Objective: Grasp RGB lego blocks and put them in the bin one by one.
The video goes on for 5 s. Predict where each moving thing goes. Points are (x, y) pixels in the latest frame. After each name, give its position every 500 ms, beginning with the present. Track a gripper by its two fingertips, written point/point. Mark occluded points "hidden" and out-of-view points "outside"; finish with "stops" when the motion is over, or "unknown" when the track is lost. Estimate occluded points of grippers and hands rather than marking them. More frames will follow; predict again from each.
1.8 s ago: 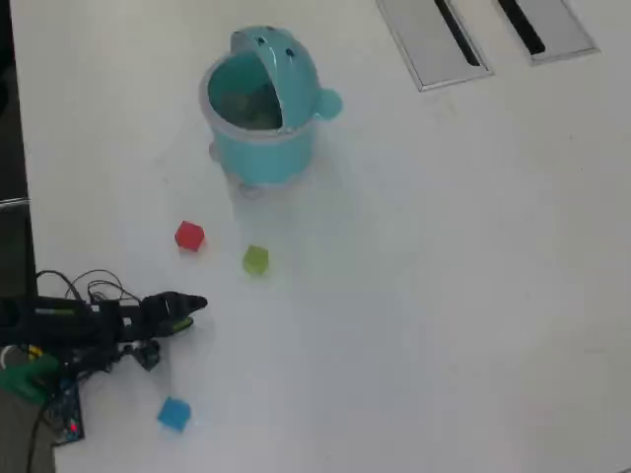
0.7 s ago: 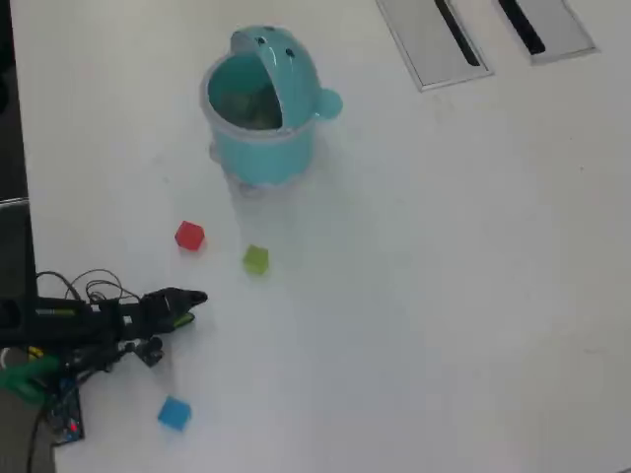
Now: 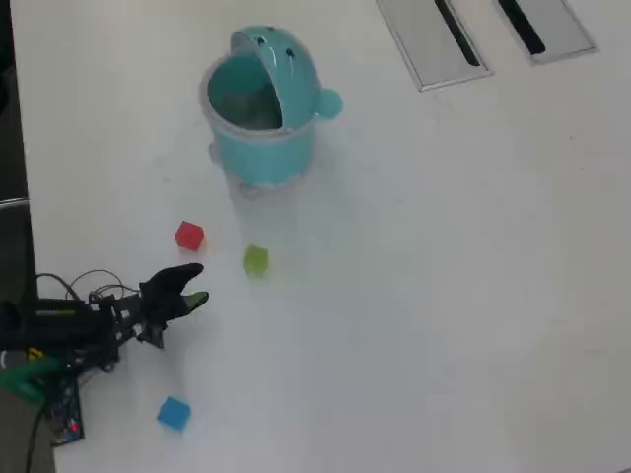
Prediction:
red block: (189, 236) (189, 236) (189, 236) (189, 236) (189, 236) (189, 236) (190, 236) (191, 222) (192, 205) (195, 165) (210, 141)
gripper: (204, 268)/(206, 287) (182, 238)/(196, 259) (177, 235)/(192, 254) (178, 240)/(194, 255) (162, 222)/(181, 233) (166, 225)/(185, 235) (179, 225)/(197, 235) (191, 224)/(202, 232) (187, 193)/(199, 203) (189, 150)/(202, 161) (198, 107)/(213, 118)

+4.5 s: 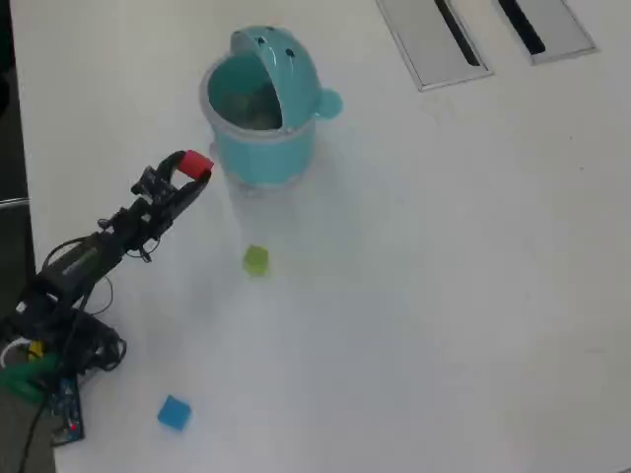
red block: (195, 165) (210, 141) (226, 117) (236, 105) (241, 112) hidden hidden hidden hidden hidden hidden
gripper: (189, 150)/(202, 161) (198, 107)/(213, 118) (215, 94)/(229, 104) (229, 71)/(243, 81) (227, 72)/(244, 83) (236, 84)/(255, 97) (258, 137)/(273, 154) (256, 204)/(269, 221) (253, 232)/(265, 250) (253, 246)/(266, 262) (250, 240)/(266, 251)

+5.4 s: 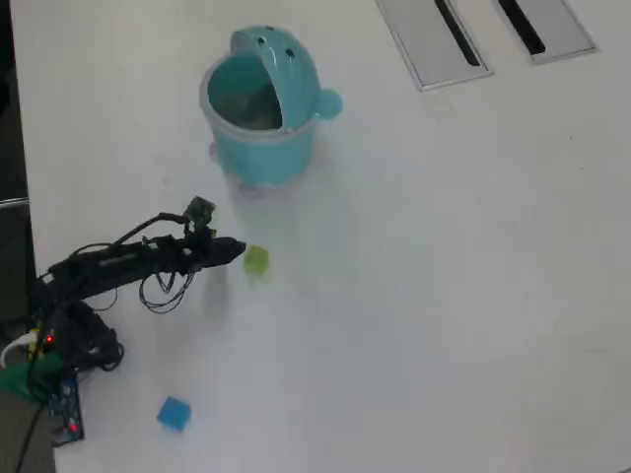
green block: (255, 260) (256, 260) (258, 260) (255, 254) (244, 227) (226, 186) (213, 138) (210, 99) (233, 100) hidden hidden
gripper: (220, 232)/(238, 240) (247, 257)/(264, 266) (254, 256)/(269, 264) (251, 248)/(262, 255) (244, 218)/(254, 228) (221, 175)/(233, 186) (208, 121)/(223, 133) (195, 78)/(212, 87) (230, 87)/(243, 95) (229, 90)/(246, 100) (232, 120)/(250, 134)

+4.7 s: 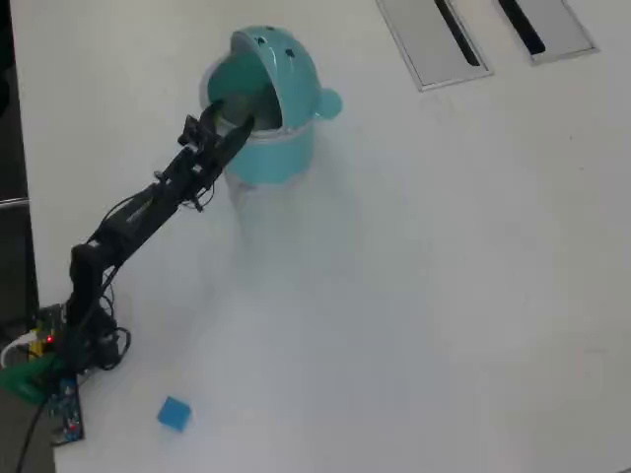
gripper: (227, 99)/(245, 109) (231, 127)/(250, 145) (215, 170)/(230, 192) (233, 215)/(242, 240) (244, 257)/(246, 284) (238, 292)/(236, 319) (233, 323)/(227, 349) (220, 348)/(210, 373) (203, 364)/(190, 388) (190, 382)/(173, 405) (181, 387)/(164, 409)

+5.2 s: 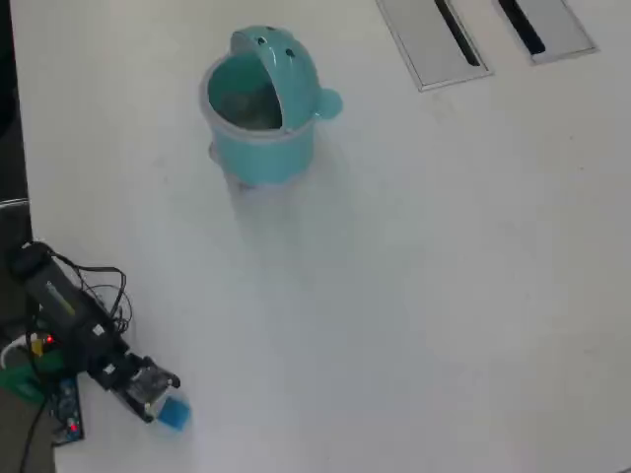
blue block: (175, 414) (175, 414) (175, 414) (175, 415) (180, 414) (195, 394) (211, 353) (217, 305) (213, 258) (217, 215) (223, 171)
gripper: (179, 391)/(161, 412) (180, 395)/(162, 416) (187, 400)/(170, 421) (190, 405)/(174, 425) (190, 412)/(180, 427) (210, 391)/(202, 406) (224, 342)/(220, 358) (228, 302)/(230, 317) (224, 257)/(229, 270) (207, 204)/(217, 213) (222, 157)/(233, 165)

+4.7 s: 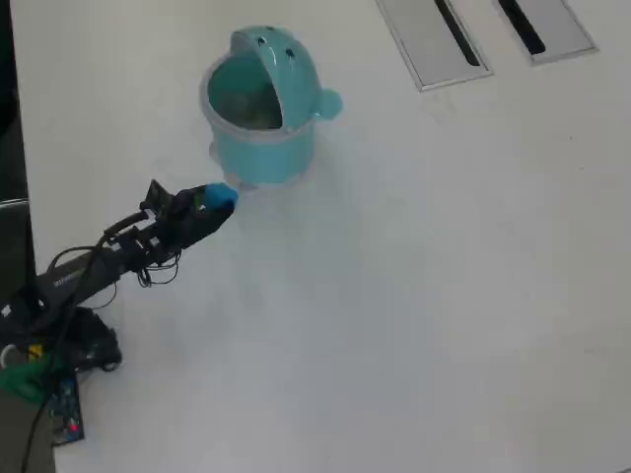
blue block: (221, 198) (225, 153) (227, 109) (236, 100) (259, 112) (263, 121) (249, 124) stops
gripper: (218, 185)/(228, 194) (225, 142)/(236, 150) (219, 95)/(232, 100) (225, 66)/(237, 68) (219, 73)/(238, 79) (223, 77)/(241, 83) (217, 70)/(236, 76) (217, 69)/(237, 76) (216, 73)/(235, 82) (205, 75)/(225, 86) (196, 85)/(215, 98)

